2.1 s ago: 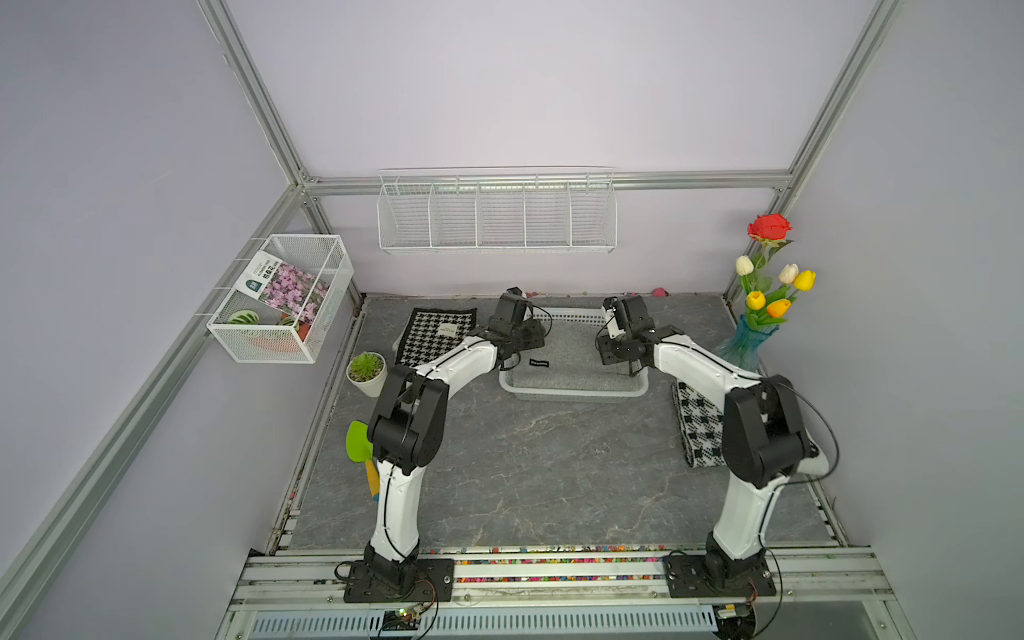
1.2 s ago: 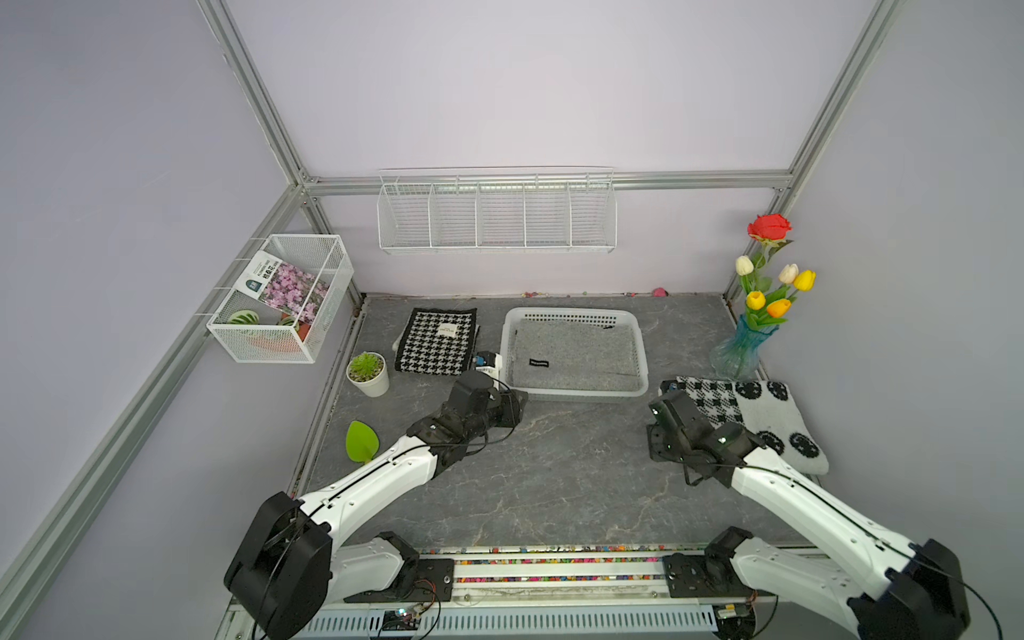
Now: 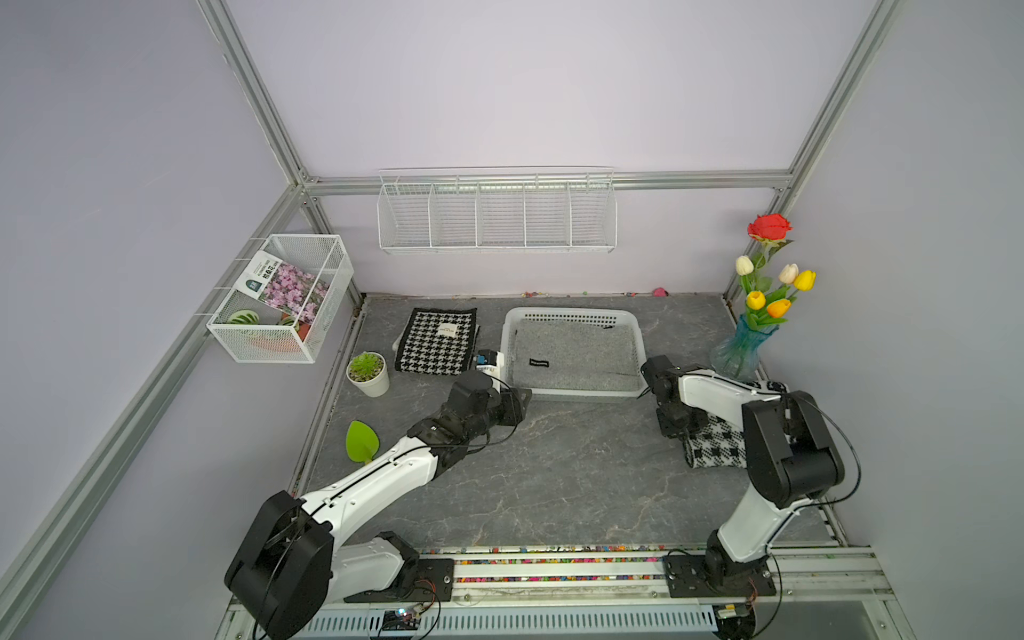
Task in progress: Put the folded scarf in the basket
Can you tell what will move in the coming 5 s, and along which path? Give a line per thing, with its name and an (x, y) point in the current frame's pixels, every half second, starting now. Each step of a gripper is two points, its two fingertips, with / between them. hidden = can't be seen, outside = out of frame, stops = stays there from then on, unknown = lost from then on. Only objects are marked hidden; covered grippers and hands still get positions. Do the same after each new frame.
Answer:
white plastic basket: (574, 352) (563, 352) (553, 350) (558, 341) stops
checked and smiley-patterned folded scarf: (747, 424) (725, 429) (707, 434) (707, 434) (707, 434) (669, 445) (626, 450) (626, 450) (629, 451) (606, 461) (577, 462)
left gripper: (531, 395)/(530, 390) (535, 402)/(533, 396) (547, 407)/(545, 400) (578, 392)/(576, 386) (586, 411)/(584, 405) (557, 451)/(555, 445) (557, 451)/(555, 445) (563, 448)/(562, 437) (576, 442)/(574, 432) (556, 450)/(554, 444) (526, 454)/(524, 446)
right gripper: (672, 432)/(675, 426) (651, 443)/(654, 436) (637, 452)/(640, 446) (637, 456)/(640, 450) (635, 459)/(638, 453) (598, 474)/(600, 467) (558, 466)/(558, 458) (605, 437)/(603, 429) (614, 443)/(614, 434) stops

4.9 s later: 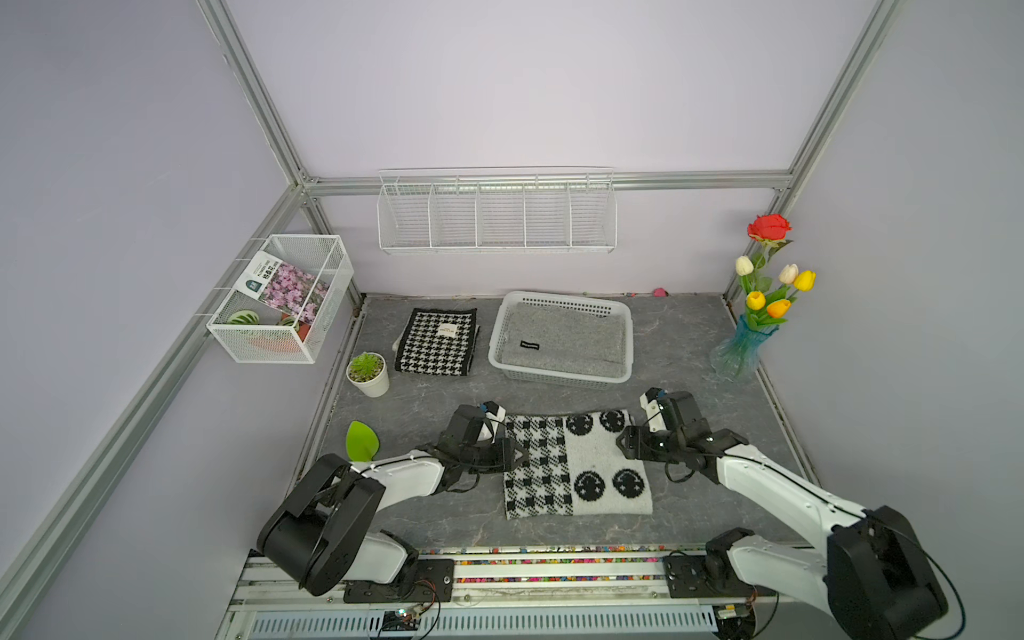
checked and smiley-patterned folded scarf: (578, 462) (576, 461) (576, 458) (573, 464) (568, 462) (573, 403) (567, 357) (562, 331) stops
left gripper: (525, 454)/(523, 446) (534, 450)/(533, 443) (533, 446)/(531, 440) (526, 454)/(525, 448) (526, 451)/(525, 446) (536, 389)/(536, 384) (532, 340)/(531, 335) (531, 313)/(529, 308) (528, 316)/(527, 311) (527, 315)/(525, 309) (518, 310)/(515, 297)
right gripper: (618, 446)/(618, 435) (608, 443)/(608, 437) (603, 440)/(603, 435) (605, 448)/(605, 443) (605, 448)/(605, 443) (608, 395)/(608, 390) (606, 352)/(606, 347) (598, 325)/(598, 320) stops

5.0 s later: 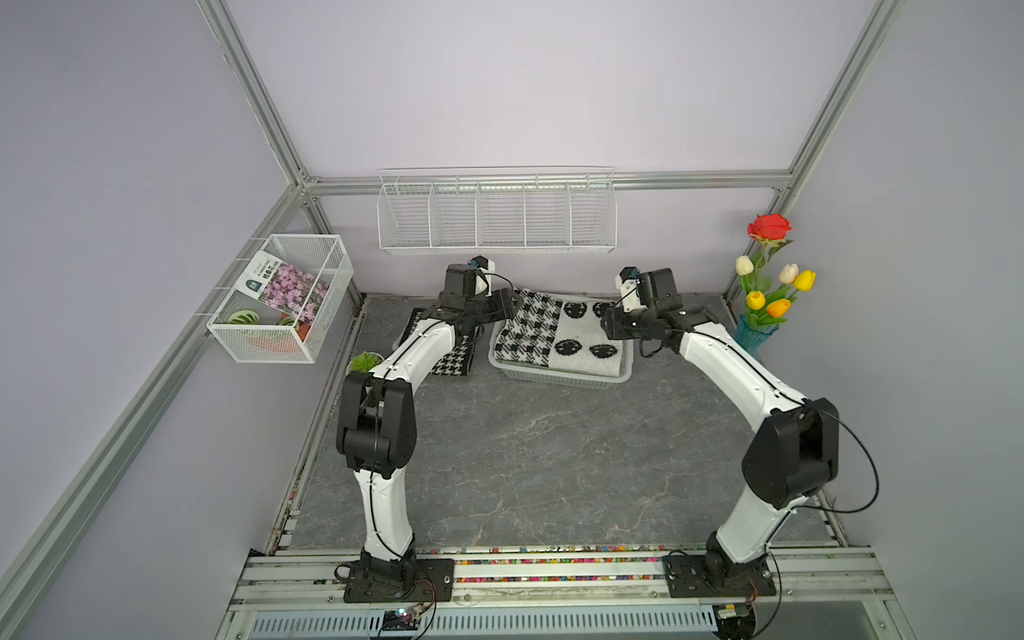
black-bordered houndstooth folded scarf: (437, 341) (437, 341) (437, 341) (437, 341) (437, 341) (437, 341) (437, 341) (437, 341) (437, 342) (442, 367) (478, 416)
left gripper: (517, 309)/(514, 296) (535, 320)/(533, 313) (534, 326)/(533, 320) (509, 330)/(508, 323) (500, 342)/(499, 335) (512, 360)/(511, 354) (510, 365)/(509, 358) (477, 351)/(475, 345) (478, 332)/(477, 325) (485, 359)/(483, 352) (530, 423)/(530, 416)
right gripper: (602, 326)/(603, 315) (589, 356)/(589, 349) (594, 360)/(594, 354) (613, 391)/(613, 384) (626, 403)/(625, 397) (628, 403)/(626, 397) (627, 403)/(625, 397) (625, 404)/(623, 397) (621, 406)/(620, 400) (618, 409)/(617, 403) (611, 413)/(610, 407)

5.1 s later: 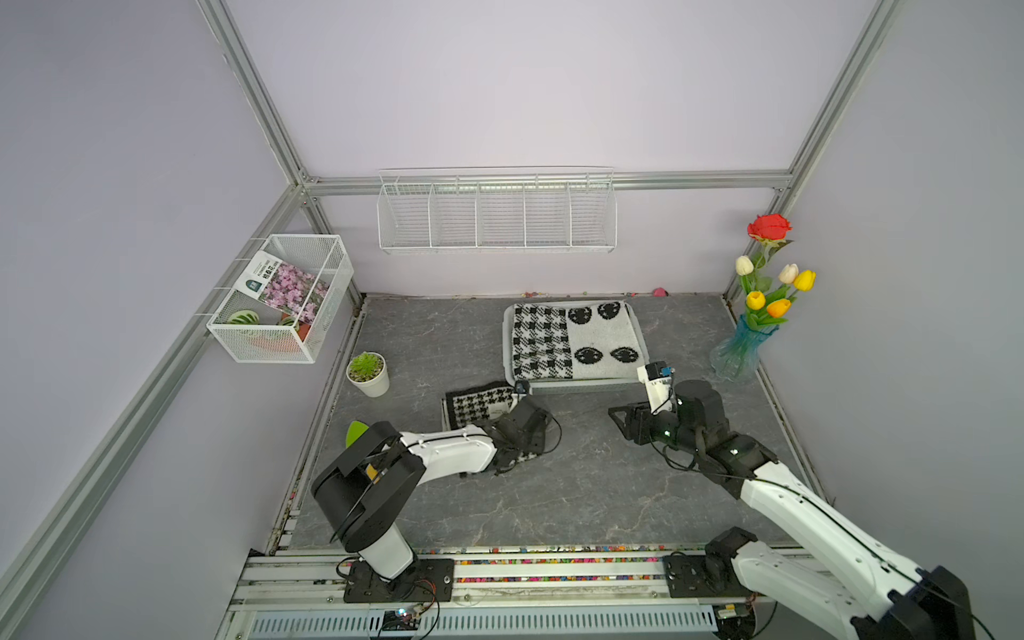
black-bordered houndstooth folded scarf: (486, 427) (531, 438) (540, 446) stops
left gripper: (541, 437)/(541, 430) (582, 461)/(584, 454) (569, 466)/(570, 459) (518, 436)/(518, 426) (513, 440)/(513, 427) (511, 439)/(511, 426) (511, 446)/(511, 433) (512, 458)/(511, 445) (514, 470)/(512, 457) (520, 469)/(517, 459) (515, 461)/(512, 450)
right gripper: (610, 414)/(608, 408) (597, 422)/(597, 416) (592, 430)/(592, 422) (584, 447)/(586, 435) (575, 447)/(575, 437) stops

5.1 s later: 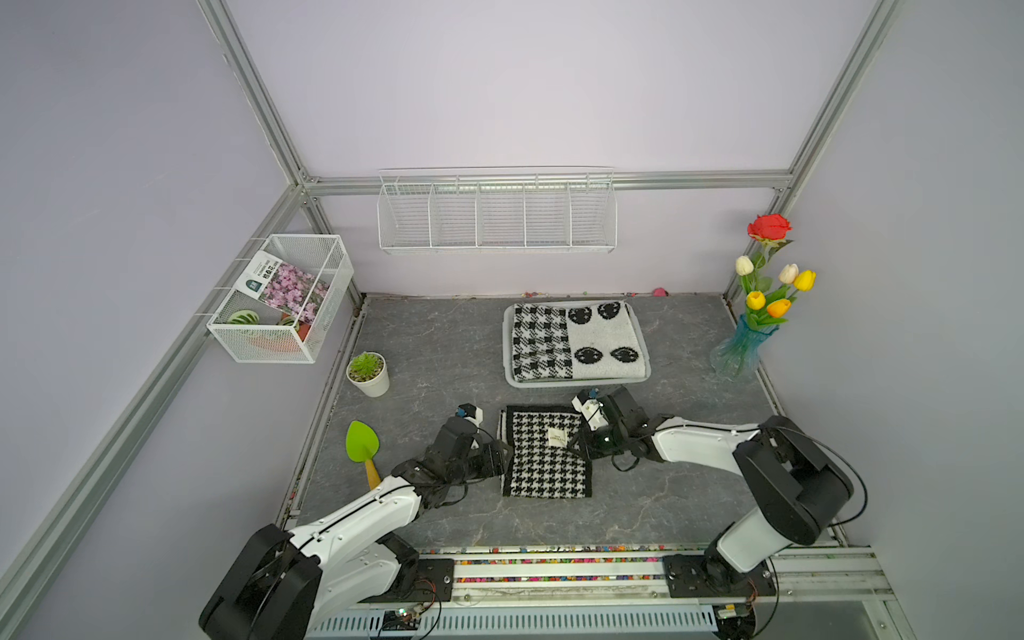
black-bordered houndstooth folded scarf: (546, 451) (546, 451) (547, 453) (549, 456) (553, 452) (559, 419) (566, 362) (574, 331) stops
left gripper: (514, 459)/(510, 448) (515, 474)/(512, 462) (523, 480)/(522, 470) (522, 482)/(520, 475) (525, 476)/(523, 471) (533, 441)/(531, 436) (548, 381)/(546, 376) (563, 338)/(562, 333) (550, 341)/(549, 336) stops
right gripper: (568, 445)/(568, 440) (568, 445)/(568, 440) (568, 446)/(568, 442) (568, 446)/(568, 442) (574, 443)/(574, 438) (580, 413)/(580, 408) (587, 359)/(587, 354) (595, 322)/(595, 317) (594, 326)/(594, 322) (597, 331)/(597, 322) (603, 332)/(603, 322)

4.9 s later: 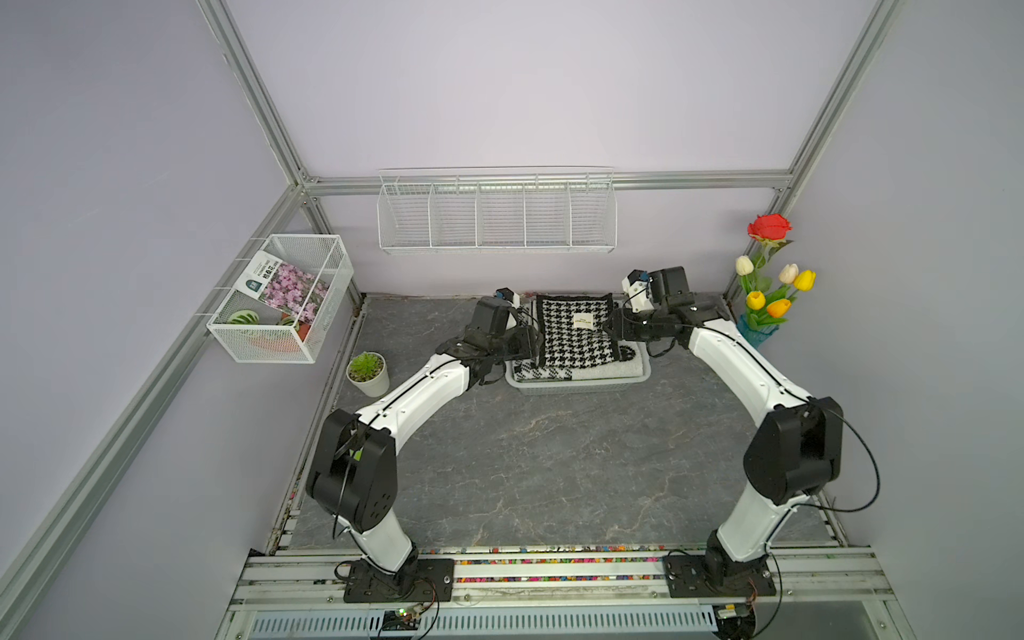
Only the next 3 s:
left gripper: (542, 342)/(539, 330) (563, 344)/(562, 338) (552, 336)/(550, 330) (492, 382)/(488, 375) (443, 388)/(438, 381) (428, 385)/(423, 379) (429, 382)/(426, 376)
right gripper: (606, 328)/(606, 317) (590, 347)/(590, 341) (597, 354)/(597, 347) (637, 400)/(640, 394) (662, 397)/(667, 391) (676, 391)/(681, 384) (677, 386)/(682, 379)

